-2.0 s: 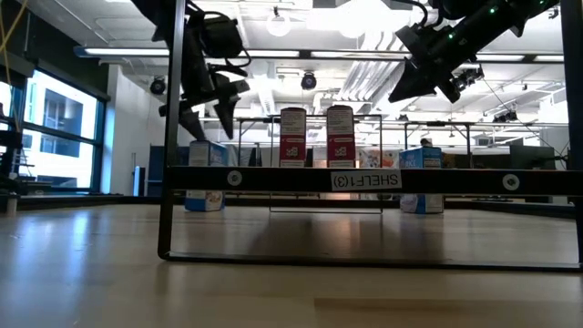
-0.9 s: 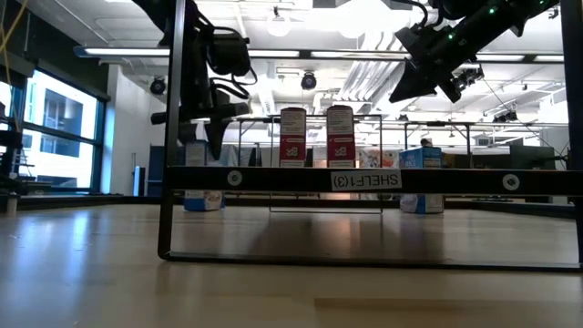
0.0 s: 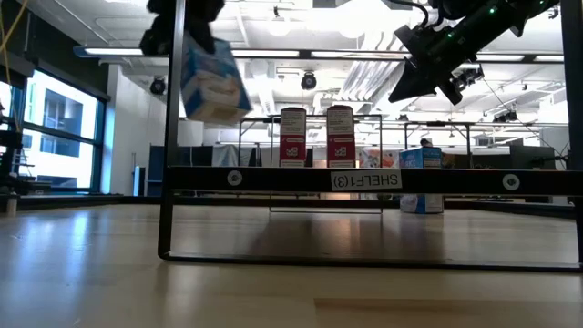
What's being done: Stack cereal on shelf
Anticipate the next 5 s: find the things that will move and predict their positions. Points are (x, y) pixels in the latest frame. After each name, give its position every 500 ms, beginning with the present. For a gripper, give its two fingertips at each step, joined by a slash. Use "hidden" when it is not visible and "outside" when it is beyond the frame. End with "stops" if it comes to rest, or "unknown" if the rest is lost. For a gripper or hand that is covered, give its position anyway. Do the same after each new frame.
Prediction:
blue Rice Krispies box: (214, 79) (279, 106) (280, 126) stops
robot's left gripper: (205, 66)/(211, 57) (269, 92)/(281, 86) (269, 111)/(286, 104) (272, 112)/(299, 100) (246, 69)/(262, 59) (242, 129)/(242, 129) (258, 137)/(258, 137) (258, 136)/(258, 136) (266, 126)/(266, 126) (262, 124)/(262, 124) (234, 74)/(234, 74)
robot's right gripper: (390, 101)/(390, 101) (390, 101)/(390, 101) (391, 102)/(391, 102) (388, 94)/(388, 94) (394, 82)/(394, 82) (397, 84)/(397, 84) stops

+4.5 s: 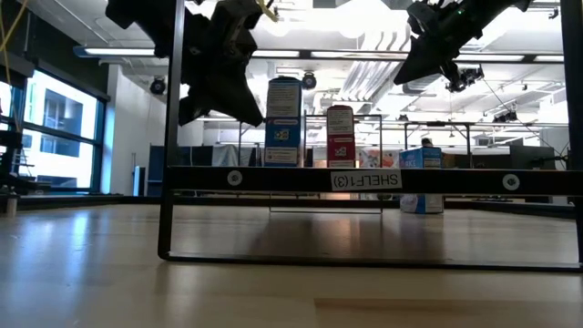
blue Rice Krispies box: (421, 180) (421, 180) (421, 180) (421, 180) (421, 180) (422, 180) (438, 163) (474, 121) (438, 101) (388, 104) (370, 118)
robot's left gripper: (262, 124)/(262, 124) (234, 74)/(234, 74) (215, 62)/(215, 62) (212, 68)/(212, 68) (212, 69)/(212, 69) (213, 70)/(213, 70) (212, 72)/(212, 72) stops
robot's right gripper: (396, 84)/(396, 84) (397, 85)/(398, 85) (392, 123)/(413, 129) (399, 151)/(425, 154) (405, 167)/(429, 168) (410, 173)/(429, 174) (431, 156)/(440, 157) (472, 108)/(477, 114) (419, 64)/(422, 76) (379, 73)/(378, 80) (372, 105)/(371, 111)

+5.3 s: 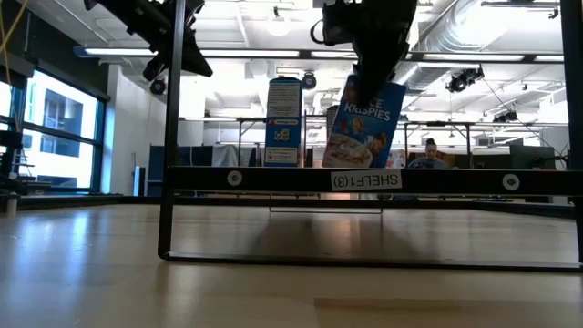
blue Rice Krispies box: (364, 127) (347, 130) stops
robot's right gripper: (366, 106)/(365, 112) (376, 92)/(370, 104) (416, 93)/(408, 106) (390, 116)/(391, 117) (369, 111)/(369, 111) (371, 104)/(371, 104) (380, 100)/(380, 100) (376, 86)/(376, 86) (400, 108)/(400, 108) (382, 108)/(382, 108) (374, 113)/(374, 113)

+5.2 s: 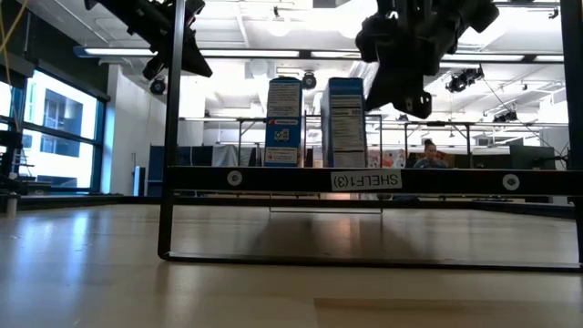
red Froot Loops box: hidden hidden hidden hidden hidden hidden hidden hidden hidden (499, 43) (432, 87)
robot's left gripper: (212, 75)/(212, 75) (212, 75)/(212, 75) (233, 47)/(233, 47) (234, 53)/(234, 53) stops
robot's right gripper: (370, 108)/(370, 108) (402, 108)/(402, 108) (504, 70)/(502, 80) outside outside outside outside outside outside (499, 13)/(485, 28) (434, 60)/(422, 71)

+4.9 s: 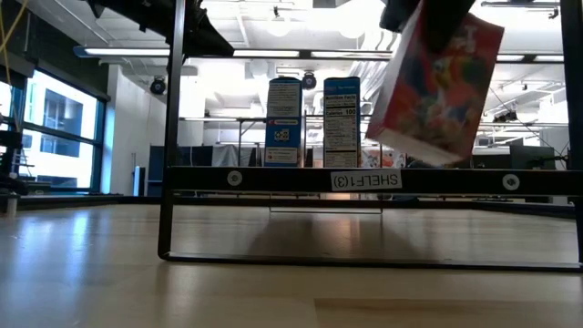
red Froot Loops box: (435, 86) (423, 93) (396, 95) (396, 95) (396, 95) (395, 95) (392, 96) (381, 97) stops
robot's right gripper: (438, 52)/(426, 63) (424, 61)/(411, 77) (407, 26)/(389, 54) (440, 9)/(418, 34) (494, 10)/(486, 27) (495, 21)/(495, 21) (467, 56)/(467, 56) (427, 88)/(427, 88) (442, 109)/(442, 109) (423, 99)/(423, 99) (402, 112)/(402, 112)

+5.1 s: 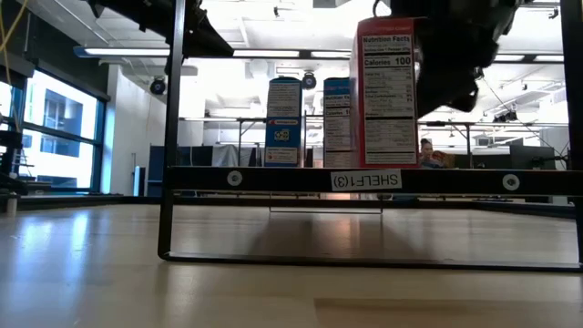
robot's left gripper: (234, 54)/(234, 54) (231, 50)/(232, 46) (211, 25)/outside (24, 11)/outside outside outside outside outside outside outside outside
robot's right gripper: (411, 115)/(411, 115) (469, 91)/(469, 91) (453, 73)/(453, 73) (464, 82)/(464, 82) (478, 91)/(478, 91) stops

